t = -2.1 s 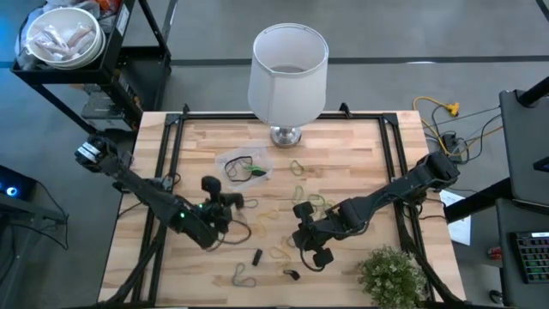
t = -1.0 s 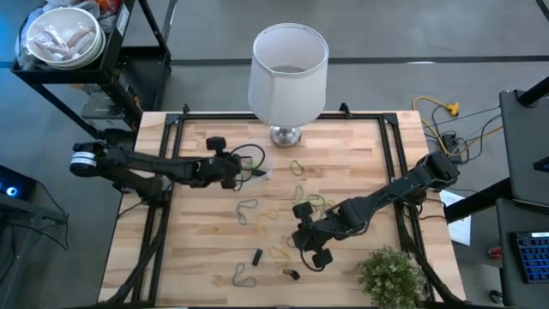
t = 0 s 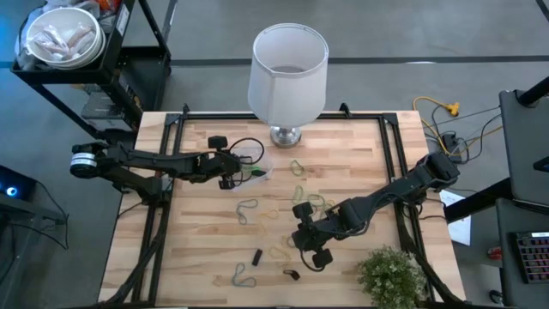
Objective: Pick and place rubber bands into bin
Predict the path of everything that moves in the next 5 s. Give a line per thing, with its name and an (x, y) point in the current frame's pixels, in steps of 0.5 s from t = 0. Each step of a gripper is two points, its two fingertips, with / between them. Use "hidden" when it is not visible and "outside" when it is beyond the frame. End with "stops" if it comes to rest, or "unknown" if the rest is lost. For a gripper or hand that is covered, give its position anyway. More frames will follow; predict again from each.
green rubber band: (298, 195) (298, 195) (298, 195) (298, 195) hidden hidden hidden hidden hidden (256, 173) (251, 166)
robot's left gripper: (235, 153)/(236, 158) (236, 159)/(237, 165) (235, 201)/(234, 207) (229, 226)/(227, 232) stops
robot's right gripper: (297, 241)/(296, 238) (295, 220)/(294, 217) (293, 214)/(292, 211) (298, 204)/(298, 201) (295, 202)/(295, 200) (295, 203)/(295, 201) (297, 205)/(297, 204) (288, 210)/(288, 210) (272, 205)/(272, 205) (257, 177)/(257, 177) (249, 162)/(249, 162)

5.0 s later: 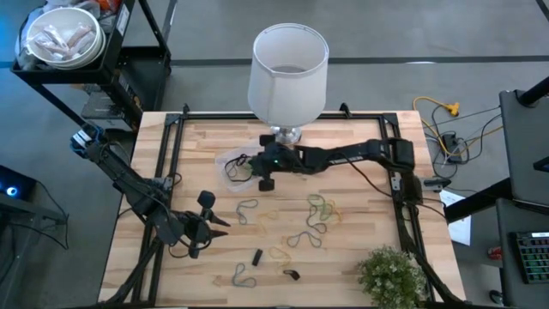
wide black rubber band: (257, 257) (257, 257) (257, 257) (257, 257) (257, 257) (257, 257) (257, 257) (258, 257) (259, 257) (259, 257) (263, 245)
robot's left gripper: (229, 226)/(228, 233) (229, 226)/(228, 233) (229, 226)/(228, 233) (234, 230)/(232, 236) (245, 239)/(243, 245) (253, 247)/(250, 251) (258, 249)/(255, 254) (259, 254)/(256, 258) (261, 253)/(258, 257) (262, 250)/(259, 255) (263, 246)/(263, 247)
robot's right gripper: (249, 162)/(249, 162) (252, 162)/(252, 162) (251, 166)/(251, 160) (267, 190)/(265, 184) (287, 223)/(285, 219) (291, 243)/(289, 239) (293, 251)/(292, 248) stops

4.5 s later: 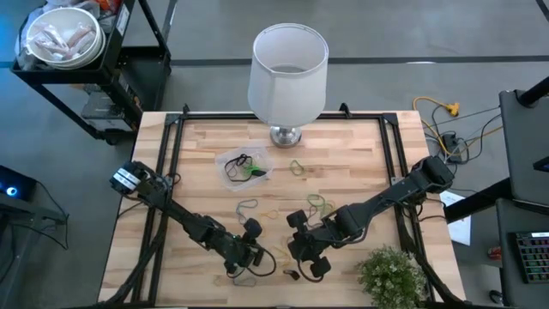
wide black rubber band: (259, 257) (263, 245) (260, 218) (250, 184) (245, 169) stops
robot's left gripper: (262, 250)/(259, 255) (263, 246)/(263, 247) (261, 213)/(261, 213) (242, 167)/(242, 167) (241, 159)/(241, 159) (245, 159)/(245, 159) (245, 157)/(246, 161) (244, 159)/(245, 164) (241, 180)/(242, 186) (234, 214)/(232, 220) (234, 214)/(233, 221)
robot's right gripper: (293, 251)/(291, 248) (293, 251)/(291, 248) (293, 251)/(292, 248) (293, 251)/(292, 248) (293, 251)/(292, 248) (293, 251)/(292, 248) (293, 251)/(292, 248) (293, 251)/(292, 248) (301, 246)/(300, 243) (305, 212)/(306, 209) (309, 205)/(310, 203)

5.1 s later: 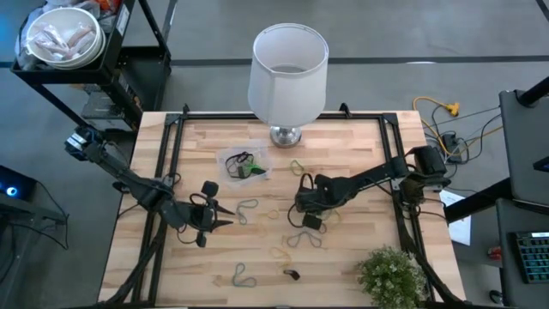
robot's right gripper: (309, 205)/(310, 203) (308, 203)/(309, 200) (309, 202)/(310, 200) (311, 203)/(312, 200) (309, 205)/(311, 203) (315, 204)/(316, 202) (312, 205)/(313, 202) (314, 205)/(314, 205) (309, 203)/(309, 203) (294, 201)/(294, 201) (268, 192)/(268, 192)

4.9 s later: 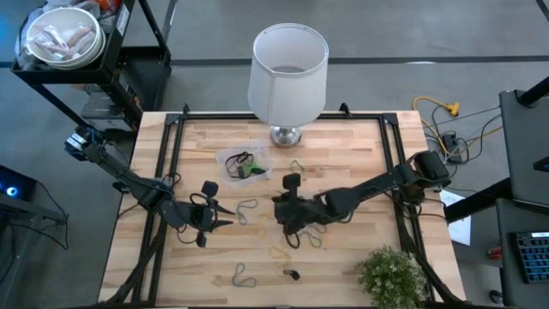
green rubber band: (277, 197) (262, 181) (249, 168) (246, 168) stops
robot's left gripper: (234, 215)/(233, 221) (234, 215)/(233, 221) (234, 214)/(233, 221) (234, 214)/(233, 221) (234, 215)/(233, 221) (234, 215)/(233, 221) (232, 221)/(230, 227) (240, 230)/(237, 235) (242, 216)/(240, 221) stops
robot's right gripper: (273, 197)/(273, 197) (257, 171)/(257, 171) (252, 164)/(252, 164) (248, 160)/(248, 160) (247, 165)/(247, 163) (247, 171)/(249, 164) (276, 201)/(275, 194) (293, 229)/(291, 223) (294, 232)/(293, 227) stops

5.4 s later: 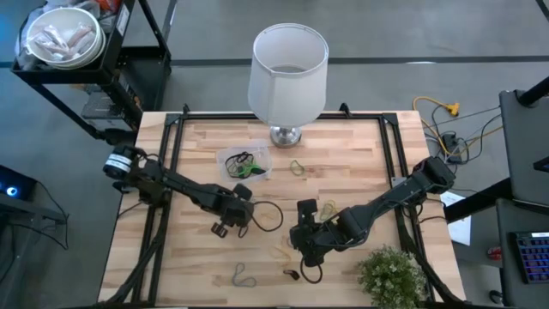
gray rubber band: (245, 209) hidden hidden hidden hidden (240, 174) (242, 170) (244, 166) stops
robot's left gripper: (242, 212)/(239, 217) (241, 214)/(238, 218) (239, 217)/(239, 217) (241, 216)/(241, 216) (242, 190)/(242, 190) (239, 163)/(239, 163) (239, 154)/(239, 154) (237, 155)/(237, 155) (238, 151)/(238, 157) (239, 156)/(239, 162) (240, 191)/(239, 197)

